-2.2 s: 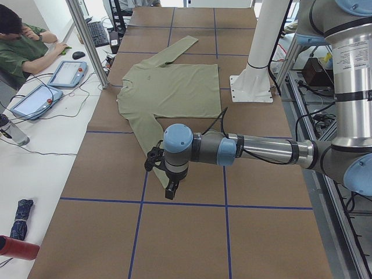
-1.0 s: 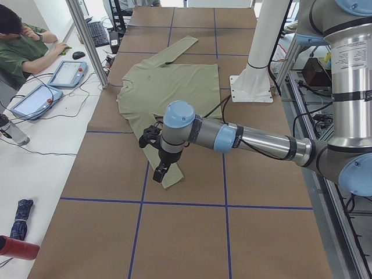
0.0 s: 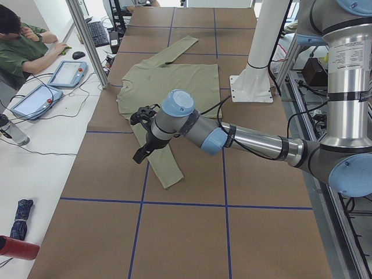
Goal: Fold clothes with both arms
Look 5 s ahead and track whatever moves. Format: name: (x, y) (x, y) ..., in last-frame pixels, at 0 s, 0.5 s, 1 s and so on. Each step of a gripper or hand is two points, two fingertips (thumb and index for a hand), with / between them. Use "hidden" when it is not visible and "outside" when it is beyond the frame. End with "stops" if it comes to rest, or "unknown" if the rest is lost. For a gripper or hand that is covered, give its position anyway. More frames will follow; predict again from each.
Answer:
hand on the left: (21, 33)/(20, 27) (20, 33)/(19, 28) (19, 33)/(17, 29) (18, 34)/(16, 30) (29, 36)/(26, 34) (38, 35)/(36, 33) (45, 25)/(46, 21) (49, 19)/(52, 15) outside outside outside
robot's right gripper: (181, 8)/(181, 5) (182, 27)/(184, 23) (183, 33)/(184, 31) (184, 35)/(186, 32) (186, 37)/(187, 34) (187, 38)/(188, 35) (187, 38)/(188, 36) (187, 38)/(187, 37) (186, 36)/(186, 36) (177, 36)/(177, 36) (160, 40)/(161, 40)

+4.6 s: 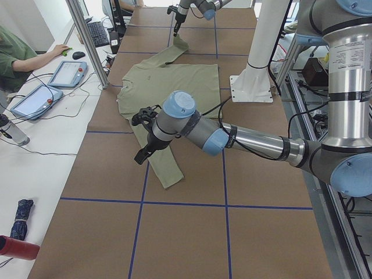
hand on the left: outside outside outside (46, 37)/(48, 33) (33, 27)/(31, 23) (25, 25)/(22, 20) (20, 26)/(17, 21) (14, 27)/(12, 22) stops
robot's left gripper: (140, 162)/(156, 149) (140, 162)/(156, 150) (140, 163)/(156, 150) (141, 162)/(157, 149) (141, 163)/(157, 150) (141, 163)/(157, 150) (140, 162)/(156, 149) (138, 151)/(153, 138) (152, 149)/(165, 136) (165, 157)/(177, 145) (168, 172)/(178, 160)
robot's right gripper: (175, 36)/(176, 36) (159, 42)/(159, 41) (144, 54)/(145, 54) (147, 72)/(147, 72) (153, 80)/(153, 80) (152, 82)/(153, 81) (149, 84)/(155, 78) (139, 68)/(146, 60) (142, 39)/(144, 32) (154, 12)/(152, 7) (168, 5)/(166, 0)

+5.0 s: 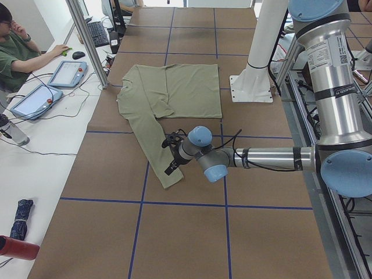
olive green long-sleeve shirt: (163, 101) (163, 101) (163, 101) (163, 101) (163, 101) (163, 101) (164, 99) (165, 98) (166, 95) (167, 93) (168, 91)
hand on the left: (13, 28)/(12, 22) (13, 28)/(11, 22) (13, 28)/(11, 22) (13, 28)/(11, 23) (13, 28)/(11, 22) (13, 29)/(11, 22) (19, 29)/(16, 24) (25, 30)/(21, 25) (34, 39)/(33, 36) (44, 49)/(46, 48) outside
robot's left gripper: (167, 171)/(178, 159) (172, 177)/(183, 166) (174, 178)/(183, 170) (176, 178)/(182, 172) (176, 179)/(183, 173) (178, 176)/(180, 175) (173, 162)/(174, 161) (157, 131)/(158, 131) (143, 94)/(143, 93) (149, 67)/(149, 67) (169, 63)/(169, 63)
robot's right gripper: (168, 5)/(166, 1) (171, 4)/outside (171, 4)/outside (172, 4)/outside (172, 4)/outside (172, 4)/outside (174, 5)/(172, 0) stops

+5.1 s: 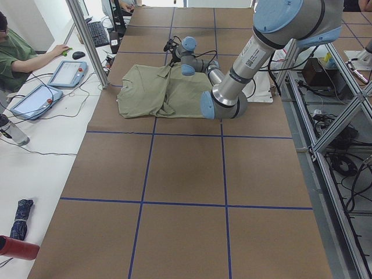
hand on the left: outside outside outside outside outside outside (39, 36)/(46, 38) (37, 34)/(41, 37) (33, 30)/(33, 34) (31, 28)/(28, 33) outside
robot's left gripper: (171, 64)/(171, 63) (175, 64)/(176, 63) (172, 66)/(177, 60) (158, 79)/(165, 71) (147, 92)/(158, 85) (144, 106)/(156, 98) (147, 113)/(159, 104) stops
robot's right gripper: (175, 5)/outside (175, 4)/outside (173, 4)/outside (167, 10)/(164, 5) (162, 31)/(161, 26) (166, 55)/(166, 47) (165, 73)/(166, 64) (167, 79)/(167, 71) (169, 81)/(168, 74) (170, 82)/(170, 76) (170, 82)/(170, 77)

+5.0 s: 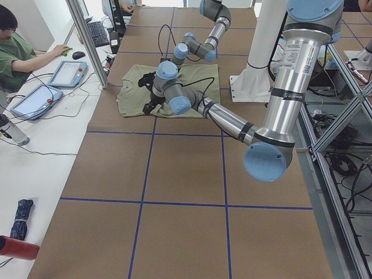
hand on the left: outside outside outside outside outside outside (42, 32)/(51, 31) (37, 27)/(31, 28) (39, 30)/(41, 28) (35, 30)/(36, 28) (26, 29)/(23, 28)
robot's left gripper: (148, 114)/(160, 105) (148, 114)/(160, 104) (148, 113)/(160, 104) (148, 113)/(160, 104) (148, 113)/(160, 104) (151, 109)/(161, 98) (172, 101)/(177, 88) (197, 101)/(197, 87) (211, 110)/(208, 100) (215, 117)/(212, 107) (218, 118)/(215, 109)
robot's right gripper: (170, 82)/(170, 77) (169, 79)/(169, 79) (168, 71)/(168, 70) (168, 66)/(168, 66) (167, 68)/(167, 64) (171, 62)/(169, 54) (186, 50)/(187, 44) (201, 53)/(204, 50) (205, 54)/(208, 52) stops

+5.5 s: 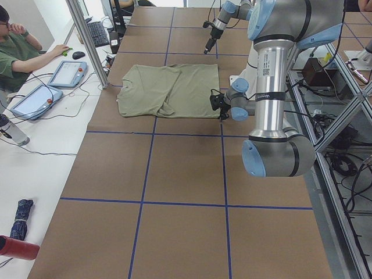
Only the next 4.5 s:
hand on the left: (12, 29)/(9, 26) (23, 37)/(22, 35) (34, 46)/(35, 44) (42, 52)/(45, 51) outside outside outside outside outside outside
hand on the right: (63, 47)/(69, 48) (63, 47)/(69, 48) (63, 47)/(69, 48) (63, 47)/(69, 48) (63, 47)/(69, 48) (63, 47)/(70, 48) (61, 48)/(67, 49) (59, 49)/(64, 50) (58, 53)/(63, 55) (57, 57)/(62, 59)
robot's left gripper: (218, 118)/(216, 109) (218, 117)/(216, 110) (218, 117)/(216, 110) (218, 118)/(217, 110) (218, 118)/(217, 111) (218, 116)/(217, 114) (217, 114)/(217, 113) (216, 106)/(216, 106) (217, 100)/(217, 100) (217, 99)/(217, 98)
robot's right gripper: (205, 54)/(208, 52) (205, 54)/(208, 52) (205, 54)/(208, 52) (205, 54)/(208, 52) (205, 54)/(208, 52) (205, 55)/(208, 52) (205, 55)/(208, 53) (207, 57)/(210, 55) (210, 61)/(213, 58) (212, 65)/(216, 62)

